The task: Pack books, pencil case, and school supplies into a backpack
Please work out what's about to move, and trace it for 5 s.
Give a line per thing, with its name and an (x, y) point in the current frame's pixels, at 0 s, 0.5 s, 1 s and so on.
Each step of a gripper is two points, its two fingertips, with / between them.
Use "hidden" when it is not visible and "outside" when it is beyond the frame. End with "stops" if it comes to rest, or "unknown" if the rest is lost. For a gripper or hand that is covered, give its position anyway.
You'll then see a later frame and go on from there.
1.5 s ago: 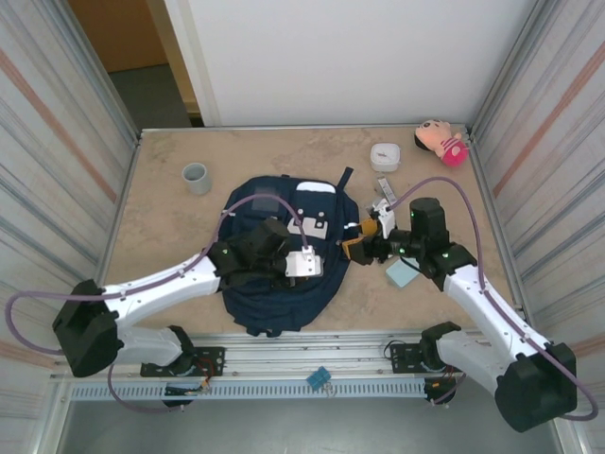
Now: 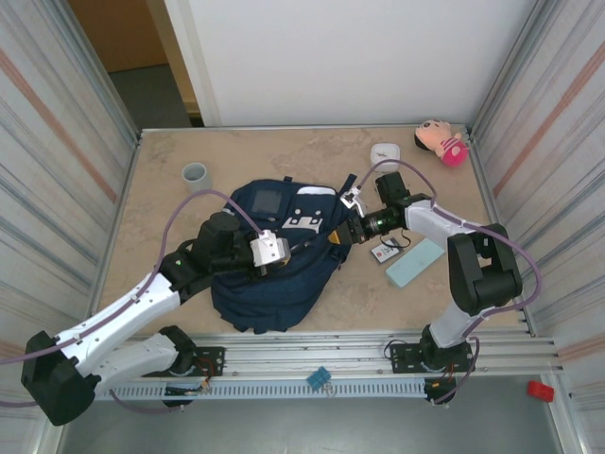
navy blue backpack: (281, 253) (283, 249) (285, 245) (290, 241) (296, 236) (298, 234) (296, 236) stops
robot's left gripper: (288, 251)/(288, 252) (288, 250)/(288, 251) (288, 243)/(288, 244) (293, 233)/(293, 234) (309, 222)/(309, 223) (307, 214)/(308, 214) (311, 222)/(312, 223) (310, 226)/(316, 237) (288, 247)/(303, 255) (291, 269)/(308, 274) (297, 265)/(298, 265)
robot's right gripper: (331, 239)/(332, 238) (334, 237)/(334, 236) (341, 234)/(342, 234) (328, 244)/(329, 243) (314, 256)/(314, 255) (324, 242)/(338, 240) (320, 220)/(330, 235) (316, 212)/(322, 228) (315, 217)/(319, 226) (308, 218)/(312, 227) (309, 221)/(312, 227)

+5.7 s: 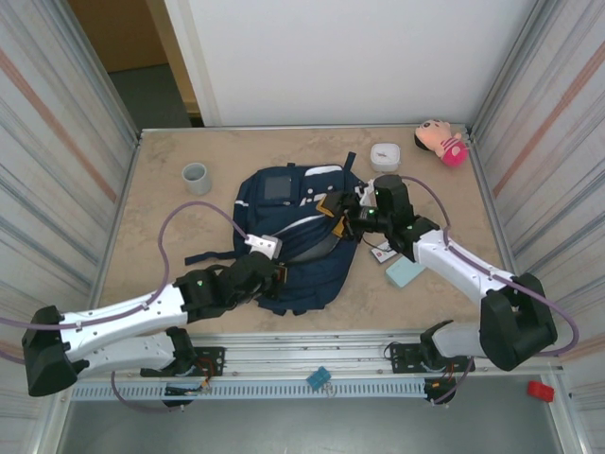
navy blue backpack: (296, 236) (299, 236) (302, 235) (303, 236) (308, 234) (307, 235) (308, 235) (306, 235) (303, 234) (296, 225) (290, 218)
robot's left gripper: (281, 268)/(282, 268) (290, 263)/(290, 263) (287, 261)/(288, 261) (291, 263)/(291, 263) (273, 255)/(273, 255) (272, 255)/(272, 255) (255, 232)/(256, 232) (244, 219)/(249, 220) (222, 213)/(242, 210) (227, 241)/(245, 233) (233, 240)/(252, 232)
robot's right gripper: (318, 206)/(325, 221) (306, 231)/(308, 234) (319, 209)/(324, 216) (300, 226)/(304, 231) (324, 205)/(327, 209) (313, 221)/(315, 224) (320, 199)/(321, 201) (319, 197)/(321, 199) (309, 191)/(310, 193) (293, 210)/(300, 216) (300, 230)/(318, 241)

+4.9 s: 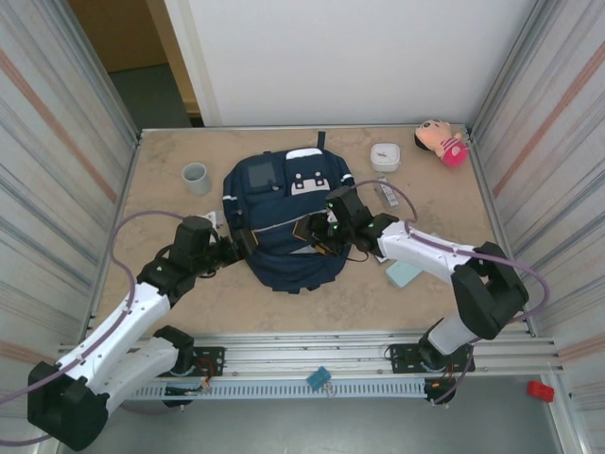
light blue pencil case: (415, 262) (415, 262) (415, 262) (415, 262) (415, 262) (416, 262) (418, 261) (420, 257) (422, 251) (423, 246) (423, 230)
robot's left gripper: (233, 245)/(252, 237) (254, 217)/(274, 212) (263, 244)/(285, 240) (242, 230)/(264, 223) (245, 228)/(267, 222) (247, 229)/(269, 224) (247, 230)/(269, 224) (247, 230)/(269, 224) (247, 230)/(269, 225) (249, 215)/(273, 222) (288, 218)/(299, 247)
robot's right gripper: (297, 233)/(312, 244) (323, 213)/(342, 222) (313, 238)/(330, 244) (383, 208)/(407, 222) (413, 248)/(439, 267) (398, 255)/(427, 271) (401, 261)/(430, 277) (402, 256)/(432, 272) (402, 263)/(425, 275) (411, 247)/(429, 259) (408, 231)/(423, 242)

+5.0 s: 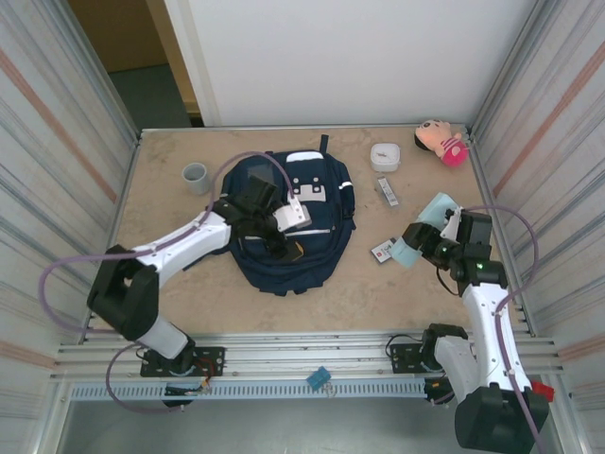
navy blue backpack: (289, 220) (288, 220) (288, 217) (304, 236) stops
light blue pencil case: (423, 230) (422, 231) (410, 229) (370, 240) (325, 246) (309, 232) (304, 231) hidden hidden hidden (304, 214)
robot's left gripper: (289, 219)/(299, 248) (292, 227)/(297, 248) (300, 221)/(301, 222) (309, 203)/(309, 204) (307, 199)/(308, 199) (305, 196)/(306, 197) (307, 196)/(308, 197) (306, 193)/(306, 194) (298, 194)/(299, 195) stops
robot's right gripper: (407, 231)/(423, 242) (406, 232)/(420, 243) (395, 233)/(409, 242) (355, 247)/(366, 257) (314, 243)/(324, 258) (311, 230)/(323, 249) (301, 245)/(308, 254) (284, 223)/(288, 229) (298, 229)/(305, 237) (345, 236)/(355, 245) (378, 241)/(391, 251)

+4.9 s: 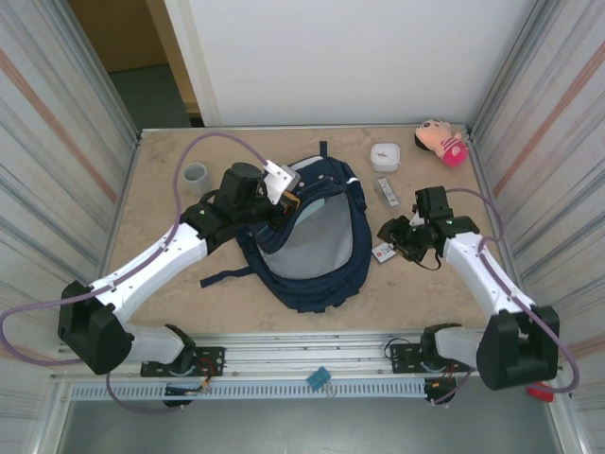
small white labelled card box: (386, 251) (385, 251) (391, 253) (399, 256) (395, 252) (384, 245) (373, 237) (340, 238) (292, 245) stops
robot's left gripper: (294, 198)/(295, 198) (292, 198)/(293, 198) (291, 198)/(292, 199) (289, 198)/(290, 199) (289, 198)/(290, 199) (289, 198)/(290, 199) (288, 198)/(289, 199) (289, 198)/(290, 199) (290, 199)/(290, 199) (289, 196)/(304, 205) (229, 210)/(247, 213)
robot's right gripper: (381, 237)/(394, 247) (371, 244)/(381, 253) (385, 250)/(394, 258) (396, 247)/(421, 261) (387, 254)/(411, 262) (393, 257)/(410, 262) (393, 237)/(410, 244) (329, 229)/(346, 238) (322, 214)/(337, 227) (310, 227)/(322, 237) (309, 217)/(319, 228)

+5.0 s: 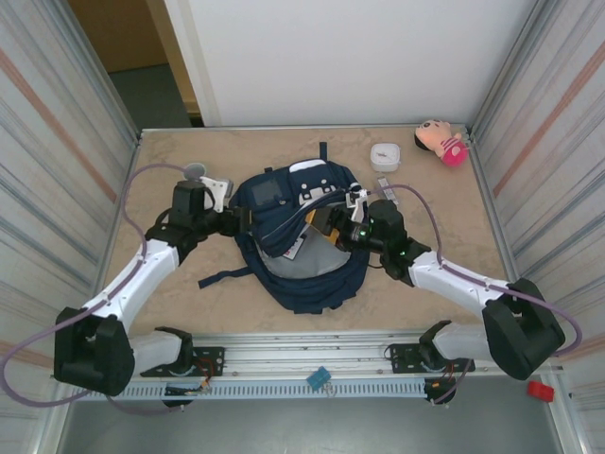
robot's left gripper: (230, 209)/(247, 212) (241, 234)/(248, 251) (244, 226)/(248, 244) (252, 242)/(253, 245) (251, 242)/(252, 248) (251, 246)/(251, 246) (259, 253)/(259, 254) (282, 273)/(282, 273) (287, 260)/(293, 281) (286, 241)/(291, 262) (291, 248)/(292, 249)
robot's right gripper: (309, 217)/(319, 228) (319, 218)/(332, 229) (320, 220)/(332, 230) (320, 221)/(332, 232) (312, 239)/(325, 249) (312, 235)/(318, 241) (304, 217)/(308, 221) (306, 216)/(310, 220) (321, 223)/(325, 226) (327, 225)/(330, 227) (333, 232)/(346, 236)

